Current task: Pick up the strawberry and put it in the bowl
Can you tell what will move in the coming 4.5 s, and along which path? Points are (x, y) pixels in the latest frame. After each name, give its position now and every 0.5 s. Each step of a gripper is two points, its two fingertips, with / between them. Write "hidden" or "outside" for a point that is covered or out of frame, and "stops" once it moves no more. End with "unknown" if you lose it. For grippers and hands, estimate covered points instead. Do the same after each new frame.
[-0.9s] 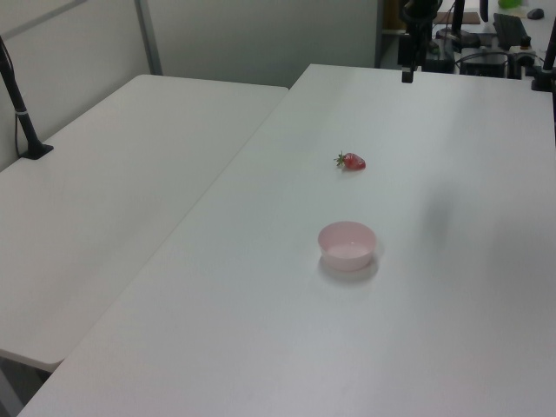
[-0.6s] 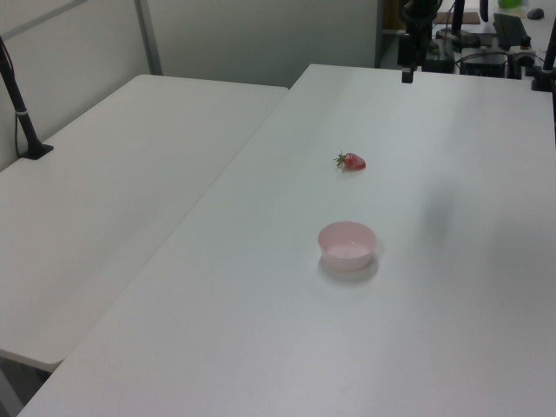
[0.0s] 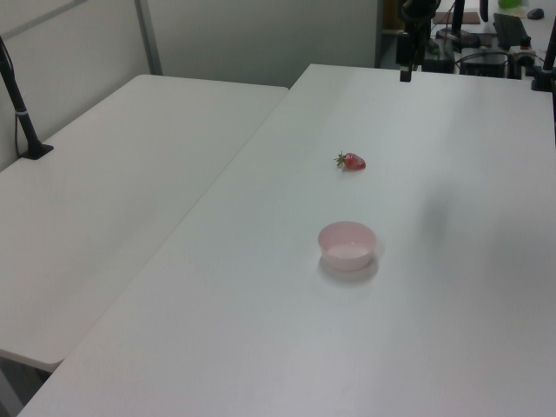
red strawberry: (352, 162) (352, 162) (352, 162) (352, 162) (351, 164) (346, 154) (338, 162) (339, 202) (343, 242) (350, 248)
gripper: (418, 66)/(405, 82) (383, 86)/(368, 103) (363, 124)/(354, 144) (356, 148)/(351, 167) (349, 163)/(346, 174) (343, 156)/(341, 165) (335, 155)/(334, 164) (335, 203)/(335, 215) (340, 216)/(340, 240) (355, 146)/(345, 170)

